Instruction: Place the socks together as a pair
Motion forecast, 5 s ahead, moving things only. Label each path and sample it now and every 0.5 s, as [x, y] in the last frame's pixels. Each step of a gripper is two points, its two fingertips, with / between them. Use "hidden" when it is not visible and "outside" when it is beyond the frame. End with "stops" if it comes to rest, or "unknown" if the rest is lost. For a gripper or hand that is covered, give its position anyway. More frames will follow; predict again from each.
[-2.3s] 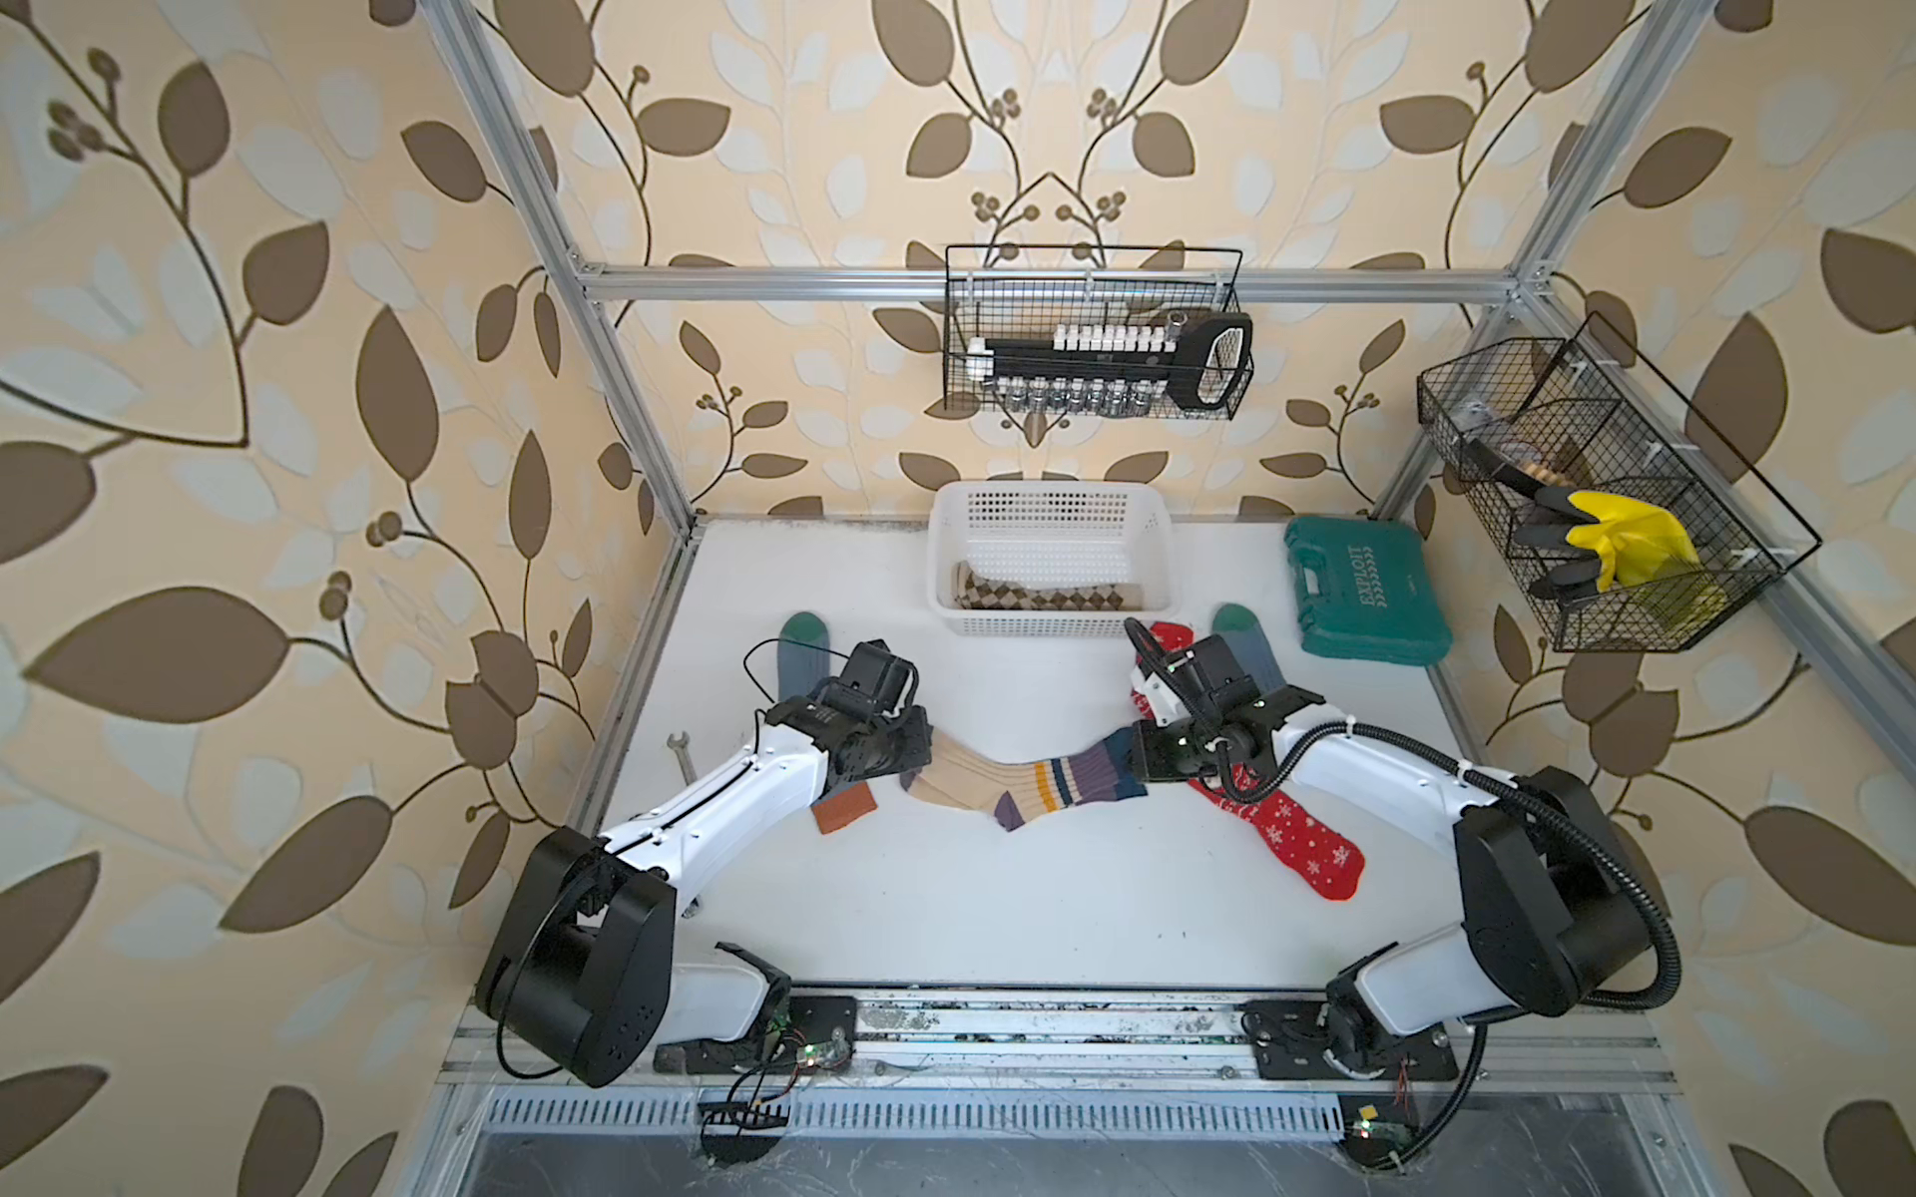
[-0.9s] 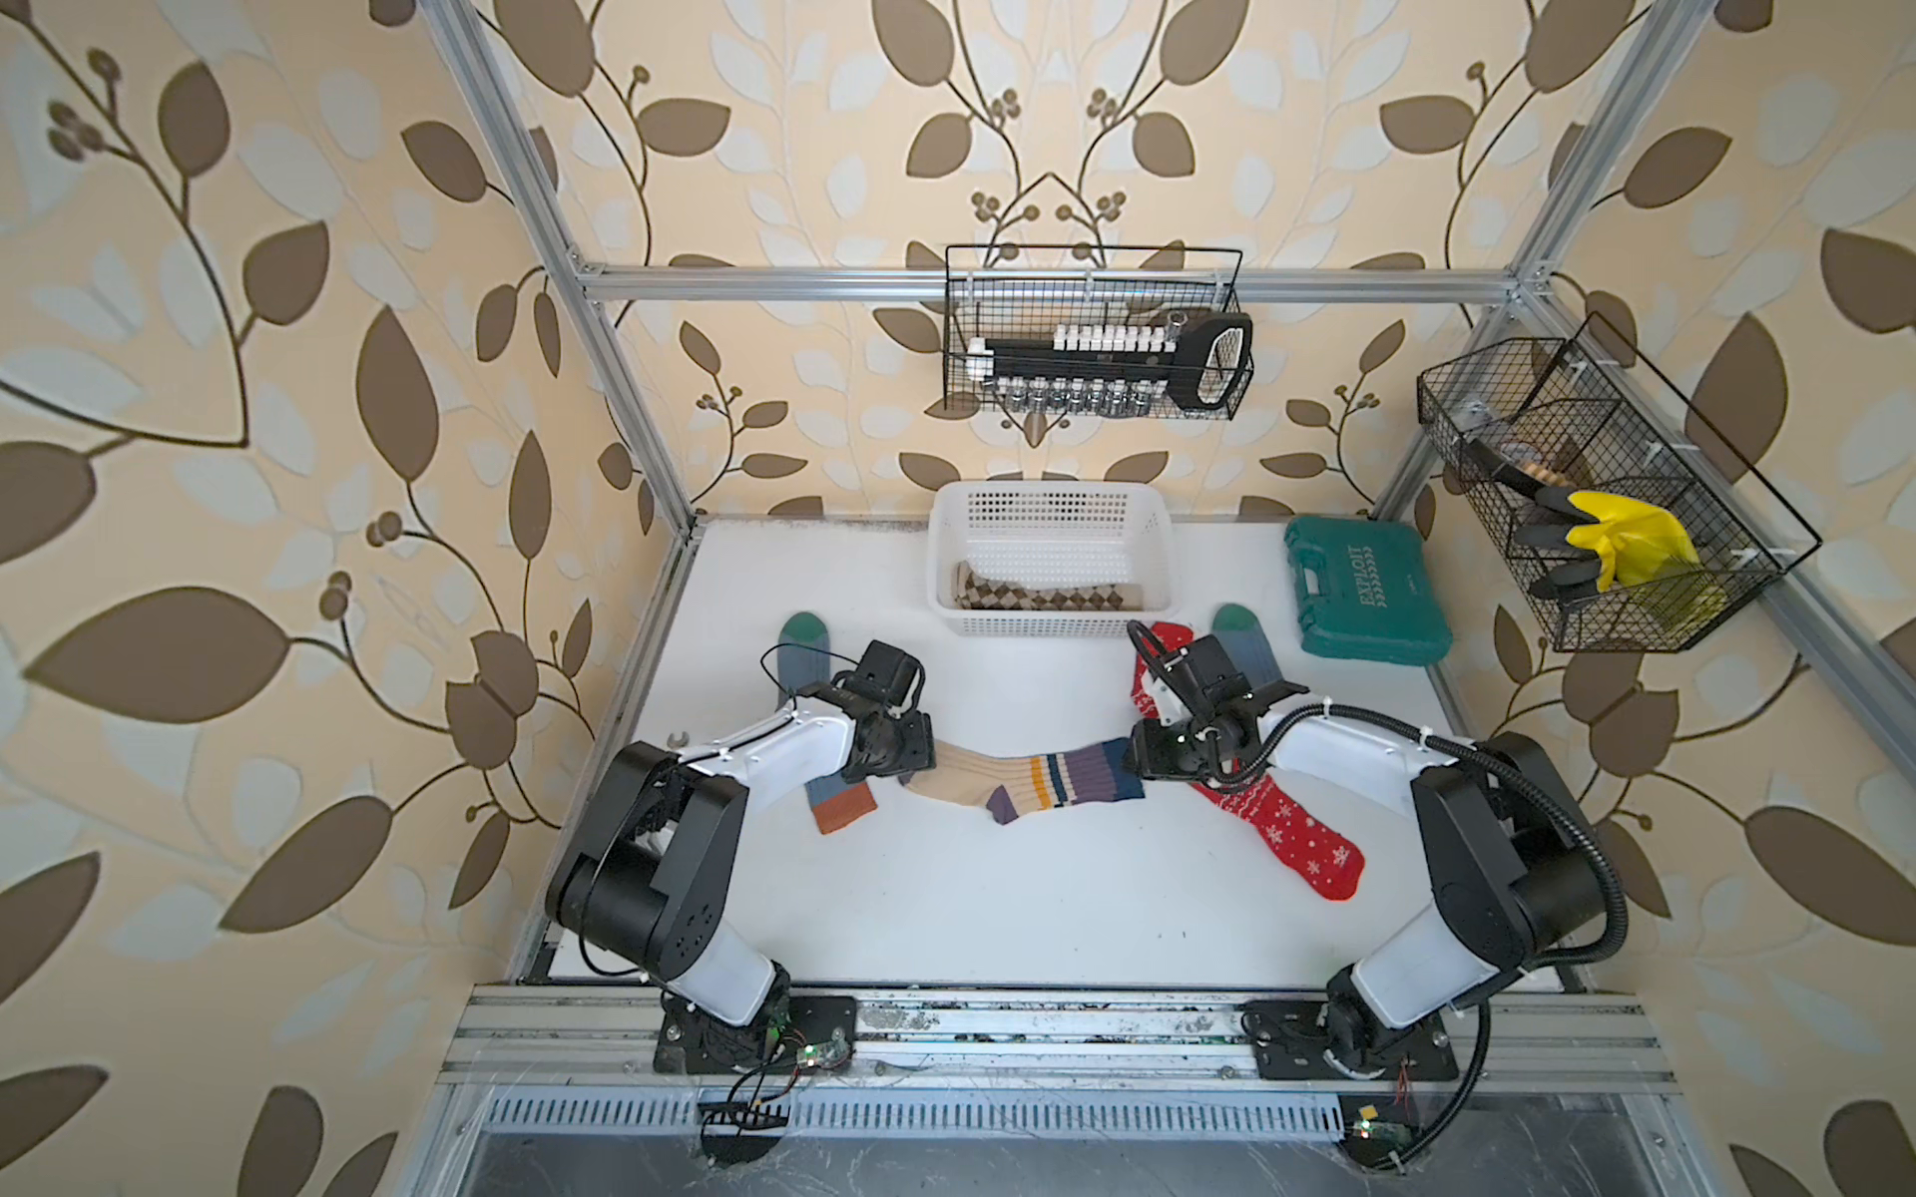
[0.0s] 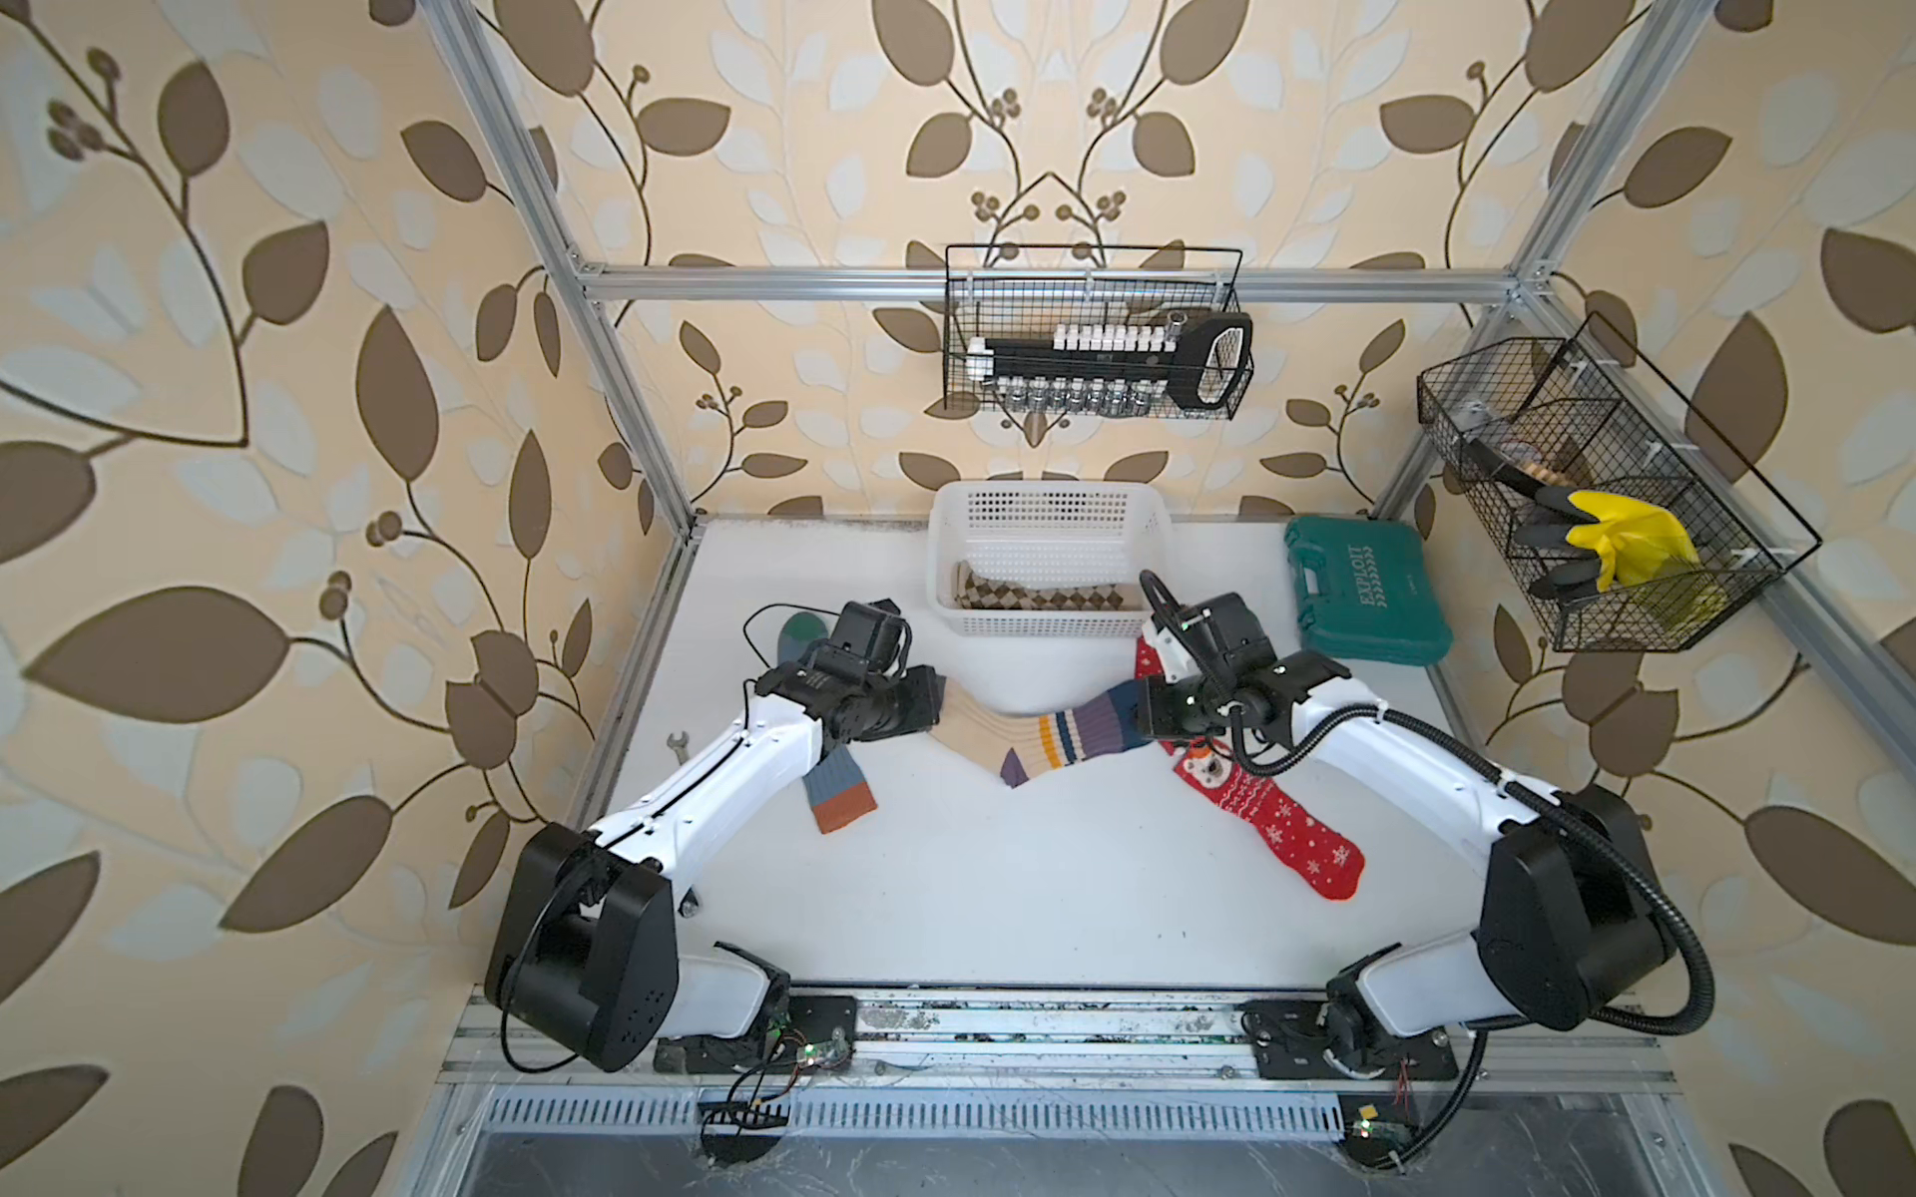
beige striped sock: [1042, 730] [1059, 585] [1064, 572] [1053, 590] stops
blue sock with orange cuff: hidden [1281, 694] [1281, 694] [1281, 694] [1281, 694] [1281, 694] [1281, 694] [1271, 685] [1212, 671] [1089, 735] [1003, 796]
left gripper: [943, 697]/[940, 709] [970, 556]/[966, 567] [981, 548]/[974, 556] [987, 573]/[963, 580] [1010, 615]/[979, 636] [1021, 670]/[1003, 708] [1026, 703]/[1018, 752] [1023, 703]/[1017, 754] [1011, 700]/[1006, 752] [972, 705]/[967, 754] [925, 733]/[916, 772]
right gripper: [1153, 706]/[1156, 721] [1169, 567]/[1172, 579] [1162, 552]/[1165, 564] [1146, 561]/[1153, 580] [1172, 585]/[1184, 611] [1214, 616]/[1226, 637] [1237, 644]/[1248, 658] [1240, 643]/[1248, 655] [1213, 641]/[1220, 656] [1080, 697]/[1091, 717] [961, 742]/[979, 772]

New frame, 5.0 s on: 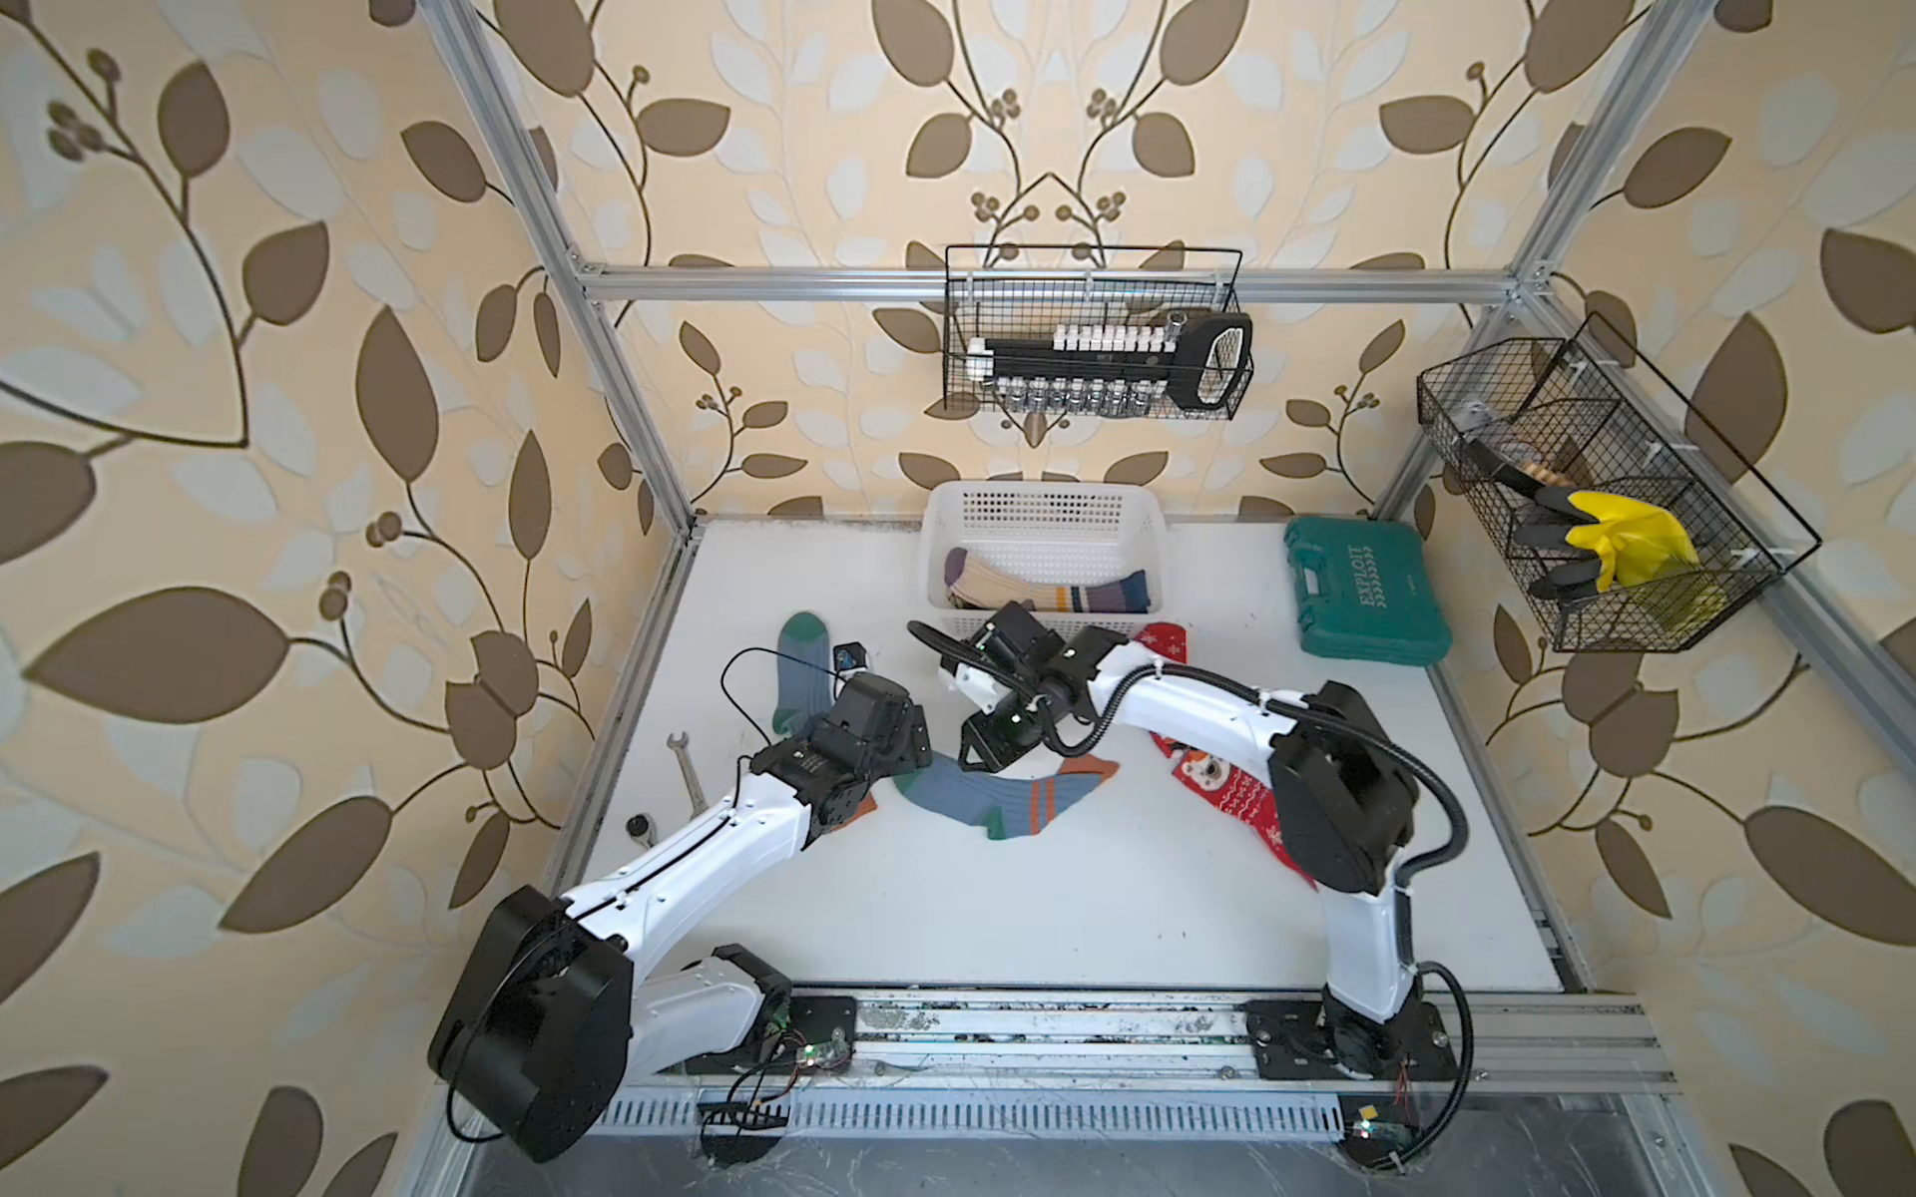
left gripper: [925, 733]/[916, 772] [927, 761]/[917, 795] [927, 775]/[921, 803] [935, 775]/[929, 792] [937, 772]/[931, 790] [934, 768]/[928, 786] [934, 763]/[928, 781] [930, 760]/[924, 780] [910, 745]/[901, 772] stops
right gripper: [961, 742]/[979, 772] [1119, 738]/[1140, 765] [1090, 792]/[1110, 818] [1085, 783]/[1097, 807] [1099, 766]/[1114, 790] [1066, 774]/[1079, 795] [1039, 785]/[1054, 805] [1027, 746]/[1043, 765] [1075, 718]/[1093, 742] [1107, 737]/[1125, 759] [1097, 734]/[1111, 750]

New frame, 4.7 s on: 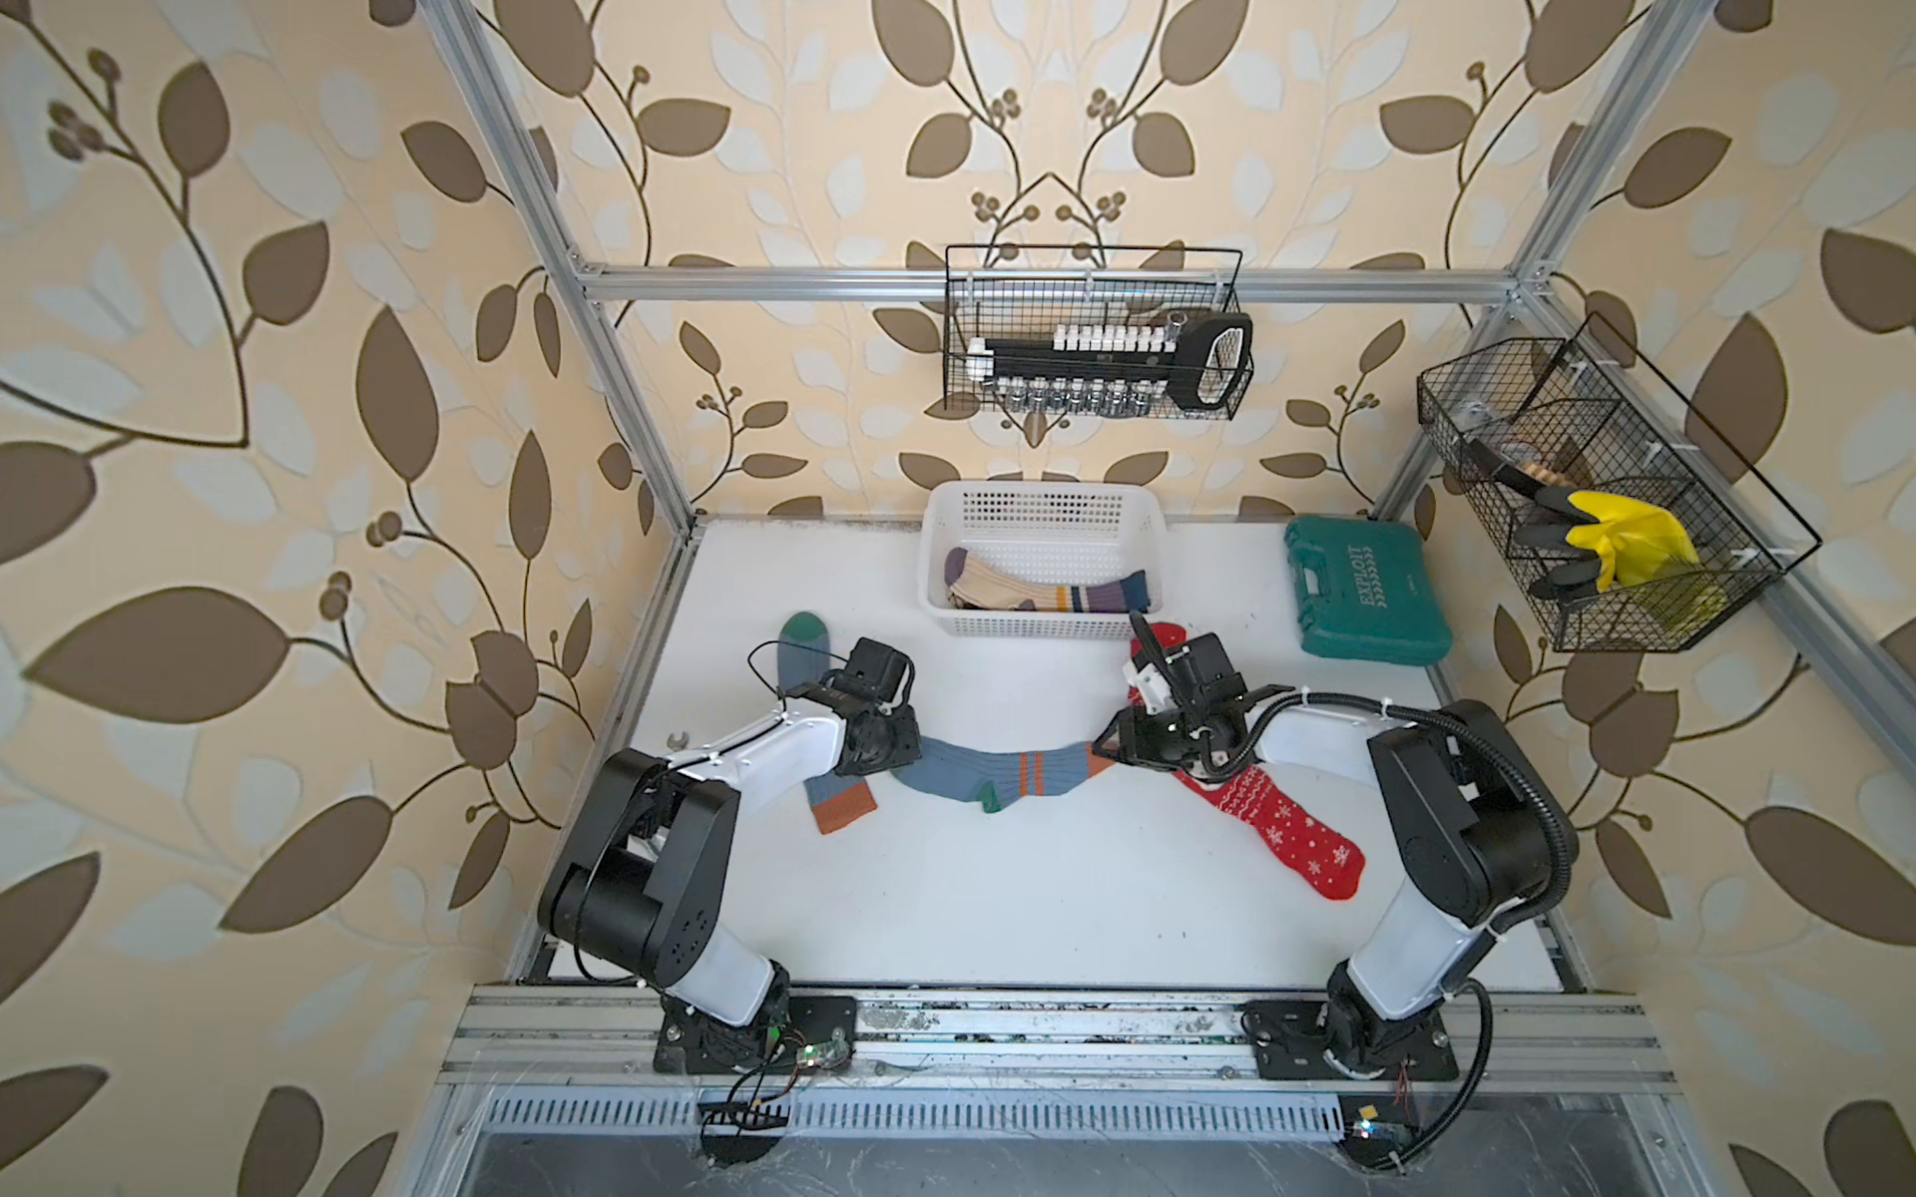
blue sock with orange cuff: [817, 727] [817, 727] [817, 727] [817, 727] [819, 729] [821, 733] [824, 742] [856, 768] [950, 823] [999, 823] [1015, 823]
left gripper: [916, 745]/[907, 766] [921, 737]/[915, 753] [913, 715]/[907, 742] [830, 650]/[813, 677] [808, 644]/[784, 672] [815, 665]/[789, 695] [817, 674]/[794, 705] [828, 663]/[814, 698] [862, 662]/[867, 701] [882, 697]/[886, 736] [902, 715]/[902, 746]
right gripper: [1096, 742]/[1114, 760] [1098, 726]/[1108, 742] [1114, 733]/[1129, 760] [1087, 756]/[1106, 785] [988, 783]/[1010, 810] [884, 807]/[906, 830] [871, 816]/[888, 837] [917, 842]/[934, 865] [1041, 861]/[1062, 882] [1096, 801]/[1114, 824] [1117, 772]/[1131, 794]

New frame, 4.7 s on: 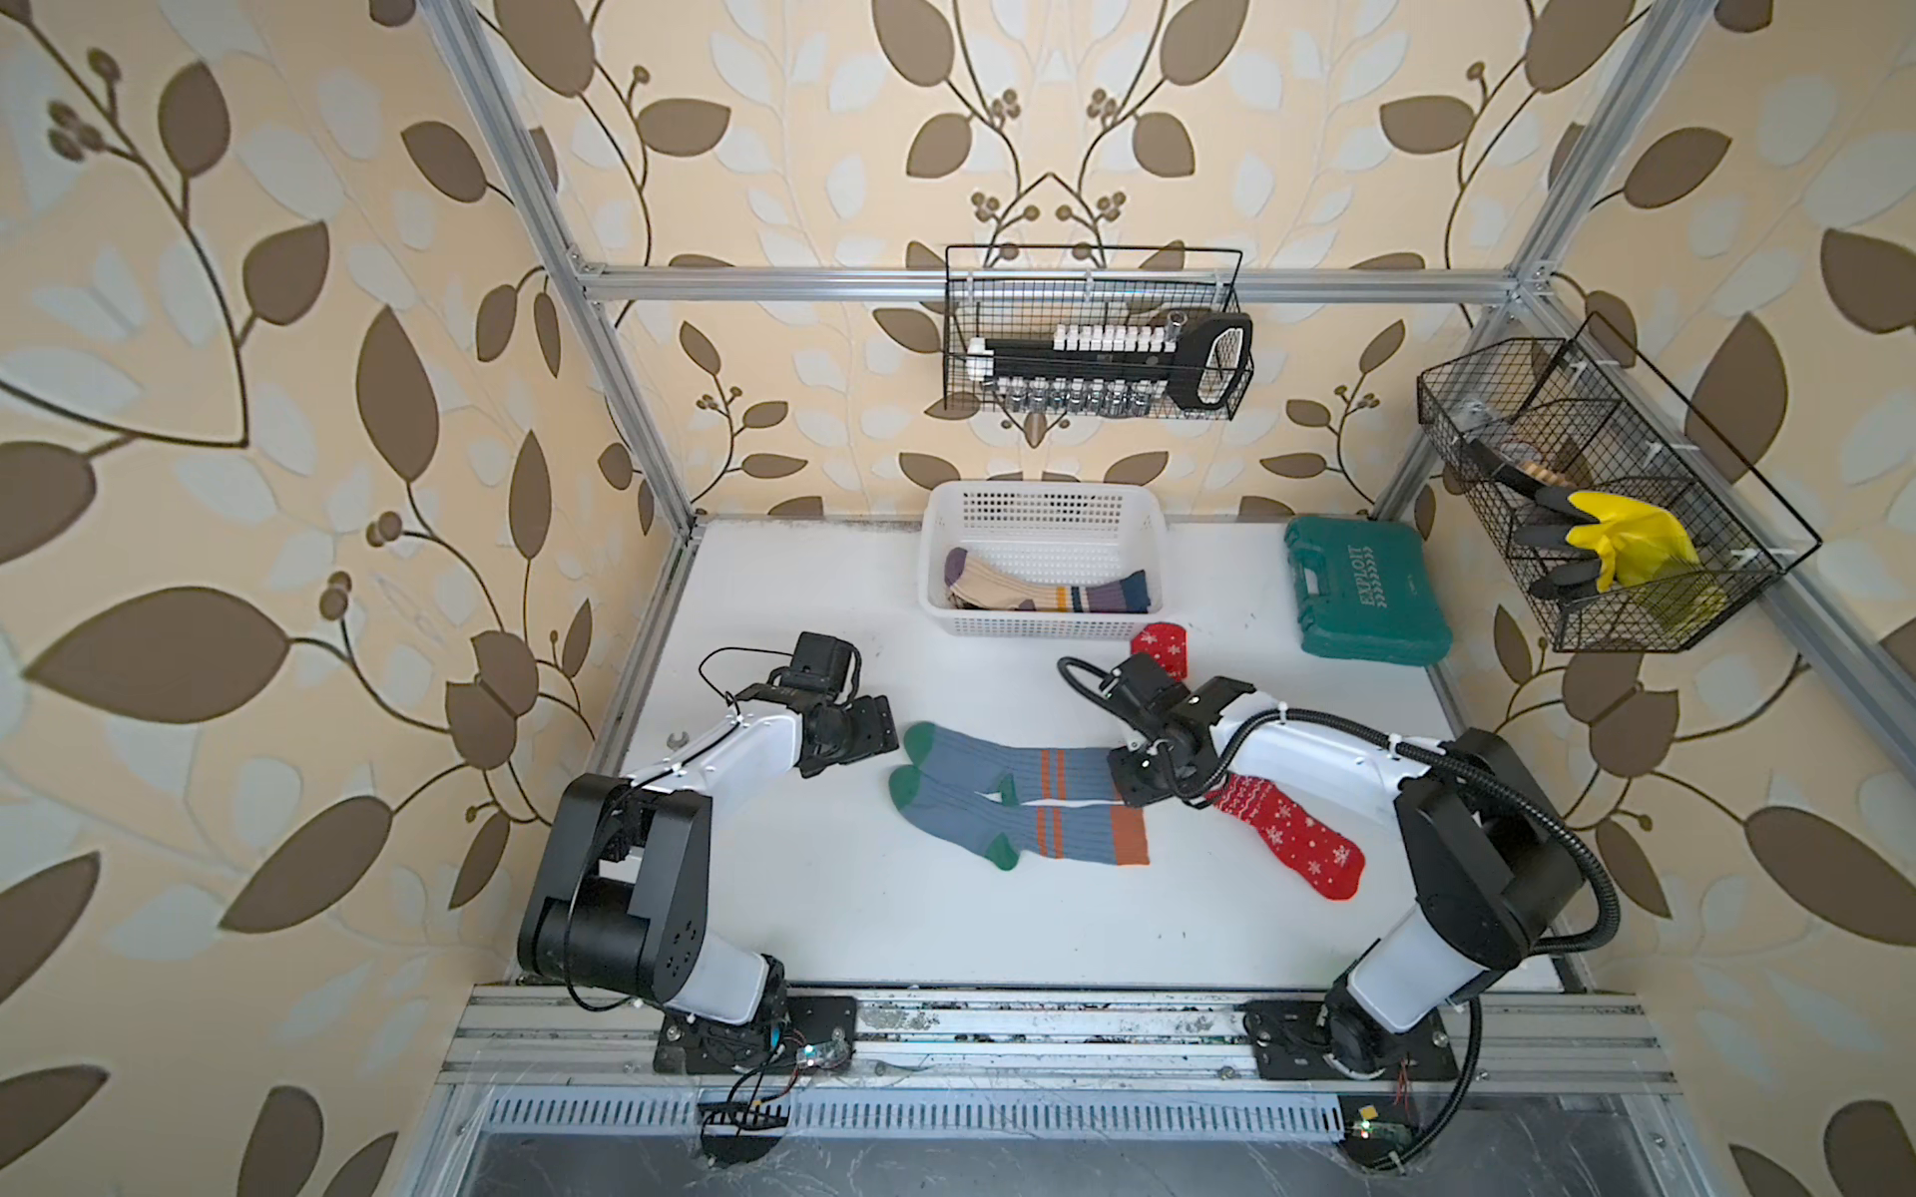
blue sock with orange cuff: [1015, 769] [1016, 769] [1018, 769] [1033, 766] [1021, 817] [1021, 826] [1021, 826] [1027, 826] [1057, 607] [1044, 588] [1042, 585]
blue sock with orange cuff: [1015, 823] [1015, 823] [1015, 823] [1015, 823] [1015, 823] [1015, 823] [1015, 823] [1024, 829] [1057, 610] [1044, 591] [1042, 588]
left gripper: [889, 709]/[892, 748] [909, 718]/[907, 745] [928, 727]/[922, 742] [943, 712]/[940, 727] [928, 766]/[925, 781] [928, 778]/[919, 799] [937, 781]/[928, 802] [937, 772]/[931, 790] [973, 572]/[967, 587] [953, 549]/[944, 562] [965, 544]/[956, 560]
right gripper: [1114, 781]/[1132, 805] [1118, 768]/[1130, 789] [1123, 754]/[1129, 772] [1138, 763]/[1147, 781] [1135, 796]/[1144, 814] [1126, 802]/[1138, 823] [1123, 817]/[1135, 835] [1126, 814]/[1135, 829] [1147, 596]/[1156, 610] [1134, 573]/[1143, 588] [1135, 567]/[1145, 584]

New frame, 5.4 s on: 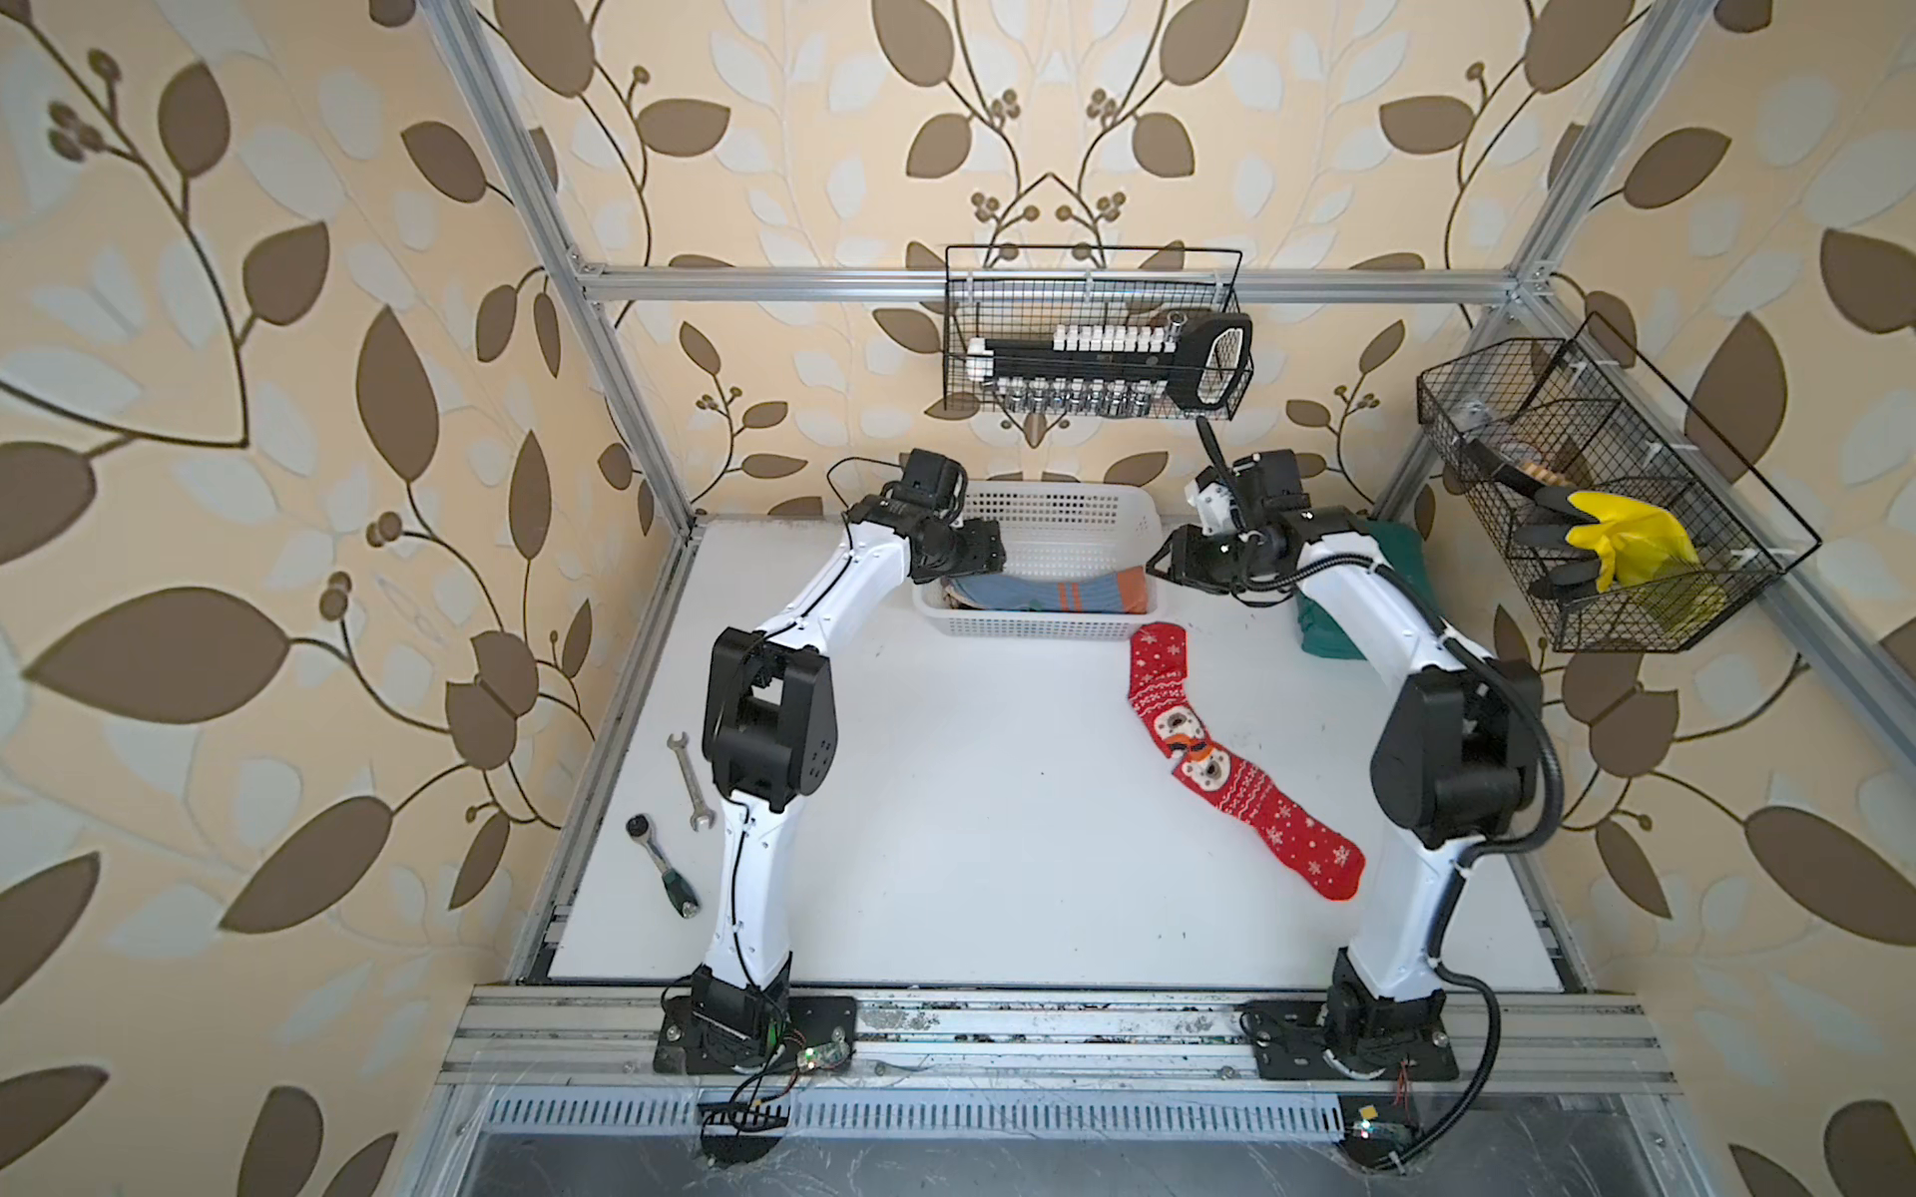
red Christmas sock: [1168, 688] [1168, 688] [1168, 688] hidden [1024, 904] [1037, 894] [1045, 889] [1042, 868] [1078, 745] [1063, 712] [1065, 712]
left gripper: [1003, 542]/[997, 572] [976, 613]/[976, 655] [955, 677]/[957, 719] [949, 680]/[952, 725] [936, 677]/[942, 722] [938, 693]/[942, 740] [939, 703]/[942, 751] [934, 706]/[937, 754] [934, 709]/[937, 757] [946, 709]/[949, 757] [1038, 731]/[1031, 777]
right gripper: [1147, 560]/[1165, 584] [1177, 688]/[1192, 712] [1140, 728]/[1157, 747] [1072, 762]/[1090, 782] [1055, 836]/[1073, 857] [1072, 808]/[1092, 831] [1071, 788]/[1091, 809] [1063, 778]/[1078, 793] [1150, 700]/[1159, 715] [1138, 685]/[1150, 703] [1163, 691]/[1179, 715]

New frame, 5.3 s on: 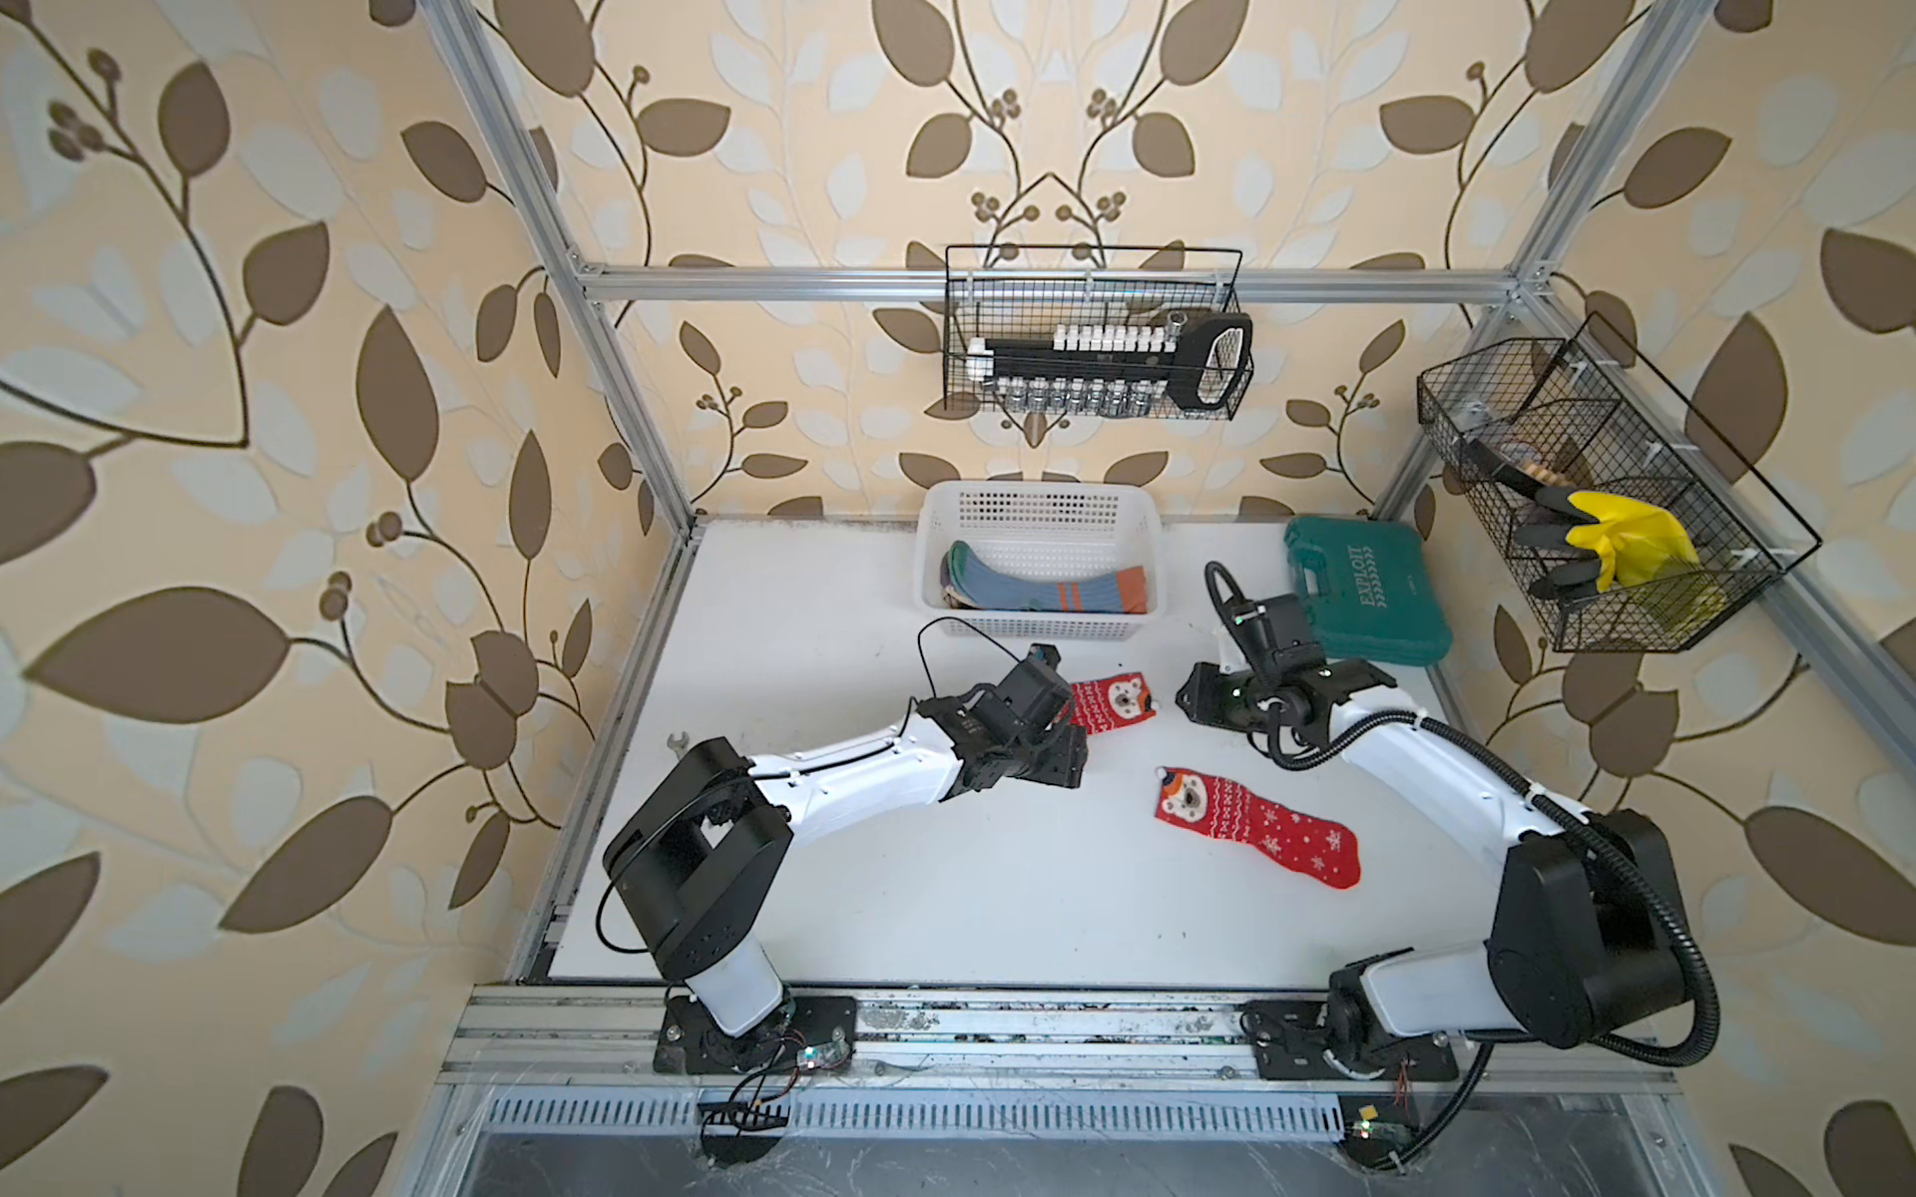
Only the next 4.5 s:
red Christmas sock: [1260, 826] [1260, 826] [1266, 806] [1272, 781] [1269, 781] [1264, 781] [1183, 778] [1177, 778] [1166, 787] [1103, 792]
left gripper: [1087, 742]/[1075, 787] [982, 730]/[979, 778] stops
right gripper: [1177, 694]/[1194, 721] [1135, 805]/[1156, 832] [1168, 756]/[1186, 777] [1209, 687]/[1224, 705] [1204, 716]/[1223, 736] [1206, 765]/[1232, 778] [1146, 756]/[1167, 770] [1135, 821]/[1156, 843] [1107, 856]/[1126, 877] [1022, 806]/[1040, 825]

